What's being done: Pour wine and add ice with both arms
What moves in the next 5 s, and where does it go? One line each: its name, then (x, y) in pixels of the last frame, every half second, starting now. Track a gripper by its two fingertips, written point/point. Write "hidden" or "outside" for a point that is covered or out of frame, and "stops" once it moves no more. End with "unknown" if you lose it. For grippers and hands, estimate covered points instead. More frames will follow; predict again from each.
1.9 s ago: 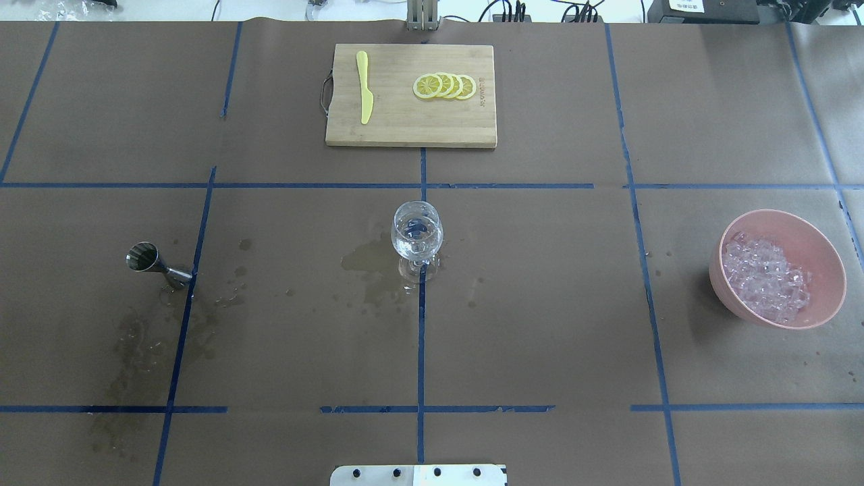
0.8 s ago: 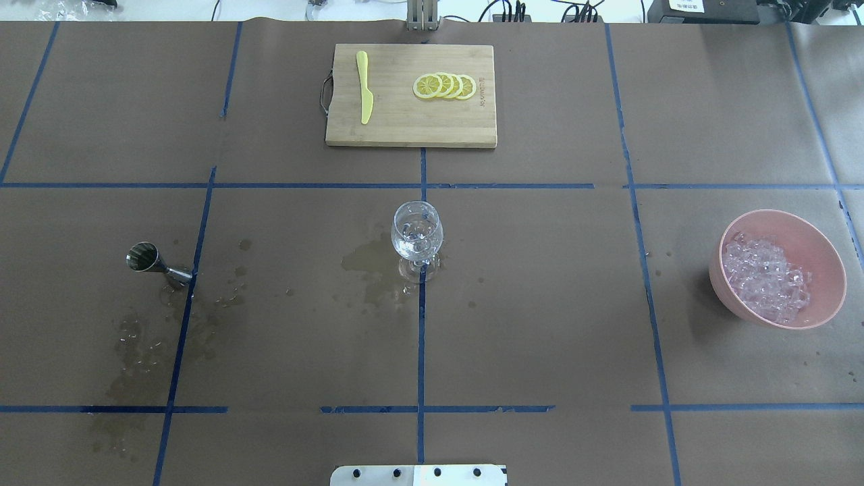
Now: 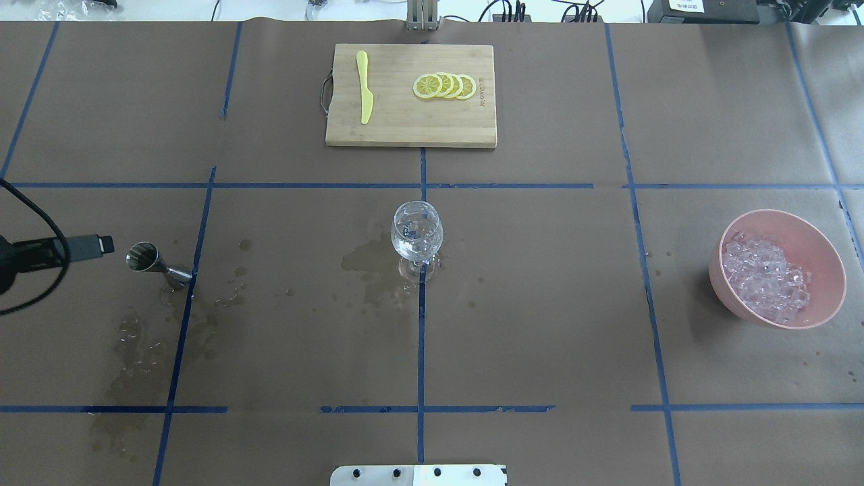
steel double jigger: (159, 266) (159, 266) (159, 266) (159, 266) (159, 266) (159, 266) (159, 266) (159, 266) (158, 262) (156, 253) (149, 223)
robot's left gripper: (57, 254)/(113, 247) (97, 305)/(153, 295) (115, 313)/(169, 305) (129, 293)/(179, 285) (146, 280)/(194, 274) (138, 265)/(185, 258) (137, 259)/(182, 253) (146, 261)/(188, 255) (154, 257)/(182, 253) (163, 246)/(175, 244) (156, 214)/(169, 212)

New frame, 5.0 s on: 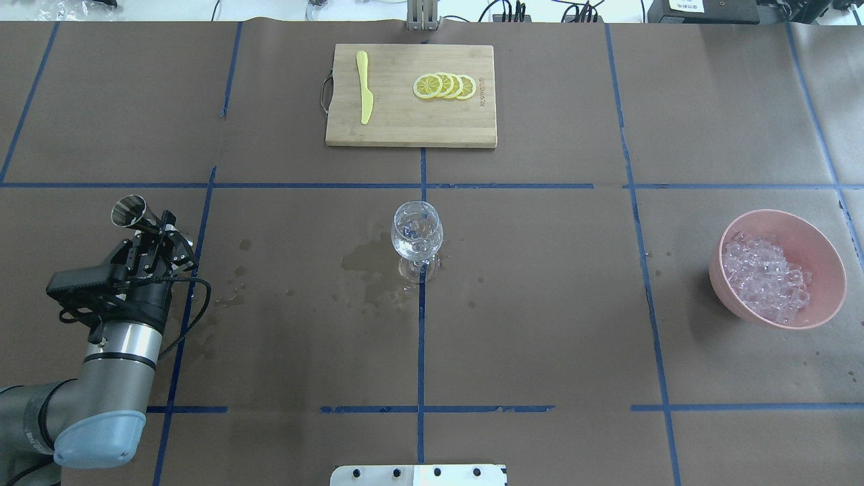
steel double jigger: (150, 225) (140, 192) (184, 179) (234, 167) (283, 156) (323, 179) (347, 197) (355, 199) stops
robot's left gripper: (157, 217)/(170, 215) (137, 166)/(152, 165) (173, 137)/(188, 137) (232, 130)/(247, 130) (285, 144)/(300, 146) (332, 183)/(347, 187) (348, 191)/(361, 198) (349, 184)/(360, 192) (355, 183)/(364, 192) stops
robot's right gripper: outside outside outside (795, 210)/(851, 216) (779, 218)/(836, 224) (782, 226)/(839, 231) stops

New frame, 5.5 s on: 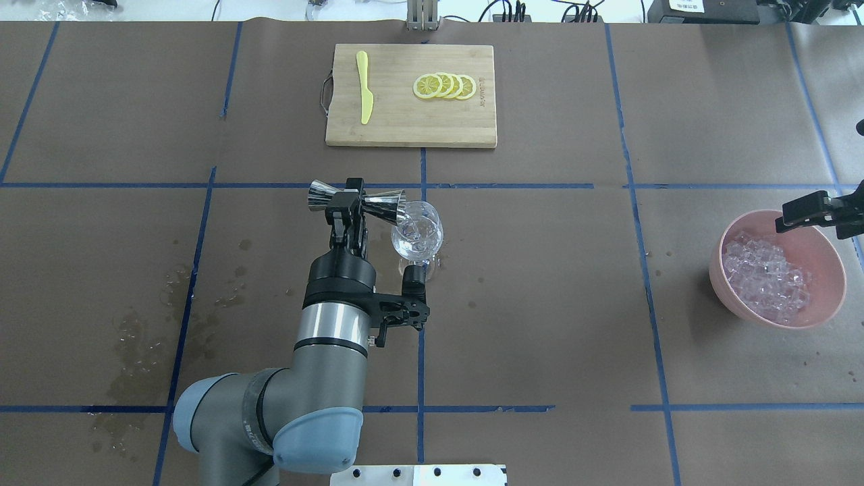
steel double jigger: (358, 203) (361, 204) (358, 202) (341, 197) (302, 193) (268, 190) (215, 190) (169, 191) (163, 194) (146, 197) (137, 199)
robot's left gripper: (357, 181)/(359, 191) (361, 183)/(362, 193) (358, 178)/(361, 188) (341, 174)/(346, 184) (301, 172)/(308, 181) (252, 168)/(261, 178) (206, 169)/(218, 177) (165, 170)/(178, 178) (161, 171)/(173, 180) (139, 175)/(153, 183) (134, 176)/(148, 185)
robot's right gripper: (778, 227)/(834, 233) (777, 227)/(834, 233) (776, 227)/(832, 232) (776, 227)/(833, 233) (773, 234)/(830, 238) (769, 244)/(827, 246) (760, 249)/(816, 253) (747, 253)/(798, 258) (755, 265)/(807, 271) (756, 274)/(803, 279) (757, 273)/(794, 277)

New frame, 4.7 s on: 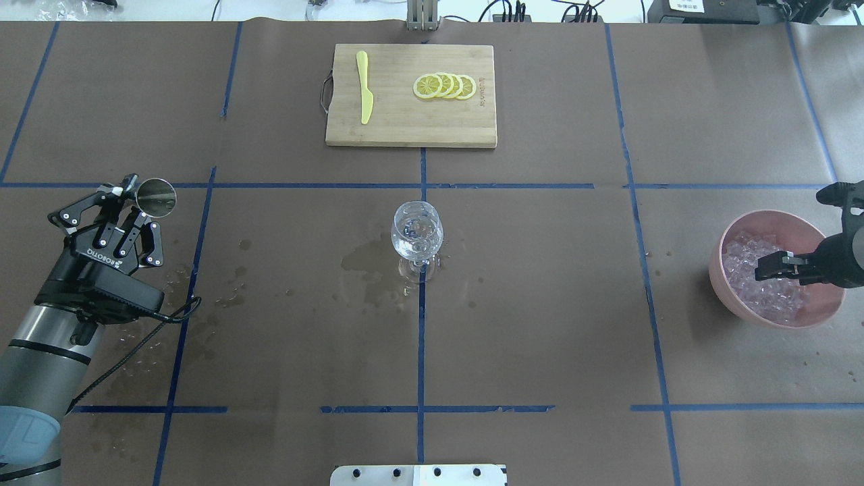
steel double jigger: (139, 198) (135, 200) (131, 201) (128, 203) (126, 206) (129, 212) (127, 219) (126, 227) (129, 233) (132, 238) (136, 243)
clear ice cube: (767, 273) (767, 273) (767, 272) (767, 270) (768, 264) (765, 249) (774, 225) (769, 216) (764, 212) (757, 207) (732, 186)
robot's left gripper: (136, 175)/(150, 184) (134, 177)/(147, 186) (130, 180)/(144, 188) (129, 183)/(144, 190) (135, 191)/(150, 196) (141, 200)/(154, 202) (135, 207)/(149, 209) (137, 216)/(149, 217) (136, 226)/(148, 226) (141, 228)/(153, 229) (144, 233)/(156, 234)
robot's right gripper: (756, 274)/(799, 279) (758, 274)/(791, 277) (766, 274)/(779, 275) (767, 272)/(780, 273) (766, 267)/(780, 268) (764, 252)/(777, 253) (773, 228)/(786, 230) (768, 222)/(781, 224) (763, 217)/(776, 219) (757, 214)/(771, 216) (733, 194)/(746, 197)

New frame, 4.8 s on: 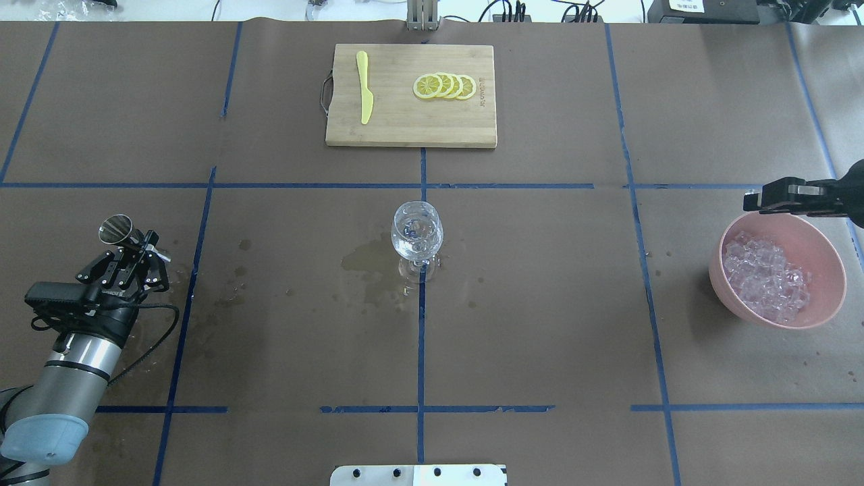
steel double jigger: (135, 242) (139, 247) (146, 253) (150, 255) (156, 263) stops
clear ice cube: (747, 197) (705, 165) (660, 158) (644, 158) (639, 158) (637, 158) (633, 158) (610, 147) (598, 142) (528, 143) (489, 139)
robot's left gripper: (143, 231)/(155, 232) (147, 237)/(158, 238) (149, 243)/(162, 244) (157, 247)/(171, 249) (160, 250)/(176, 252) (153, 254)/(186, 257) (144, 261)/(192, 269) (114, 270)/(165, 281) (108, 301)/(156, 315) (89, 342)/(135, 360) (92, 384)/(141, 399)
robot's right gripper: (745, 204)/(758, 207) (703, 175)/(715, 179) (654, 167)/(667, 171) (637, 167)/(649, 171) (633, 168)/(645, 172) (631, 169)/(643, 172) (627, 168)/(640, 172) (606, 160)/(619, 164) (568, 154)/(582, 158) (519, 151)/(534, 155) (484, 144)/(499, 147)

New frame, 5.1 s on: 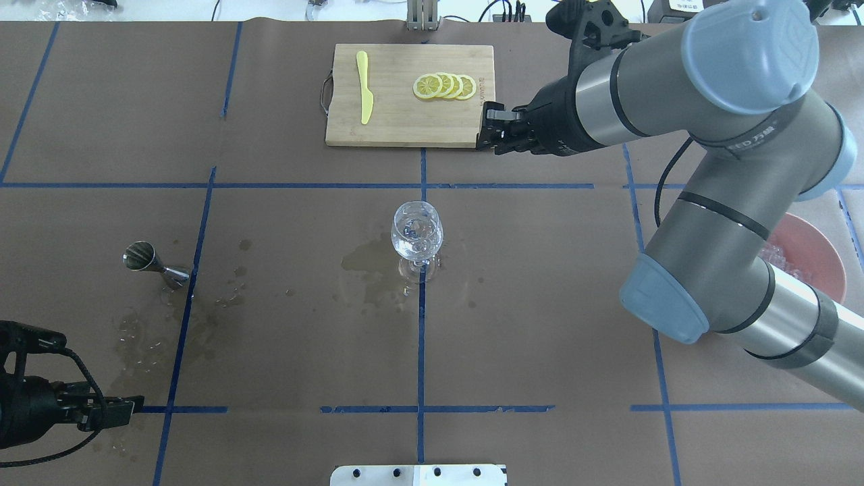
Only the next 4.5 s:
clear ice cube: (482, 138) (451, 164) (426, 206) (416, 212) (406, 212) (416, 231) stops
robot's left gripper: (91, 388)/(141, 402) (99, 377)/(150, 386) (90, 366)/(140, 372) (85, 363)/(134, 368) (83, 362)/(132, 367) (90, 350)/(140, 356) (94, 254)/(150, 262) (71, 135)/(135, 149) outside/(31, 69) outside
robot's right gripper: (478, 143)/(493, 147) (447, 170)/(462, 173) (426, 210)/(441, 212) (414, 216)/(430, 218) (406, 213)/(421, 215) (388, 211)/(437, 218) (388, 210)/(446, 219) (425, 187)/(484, 197) (544, 148)/(601, 146) (685, 131)/(743, 115)

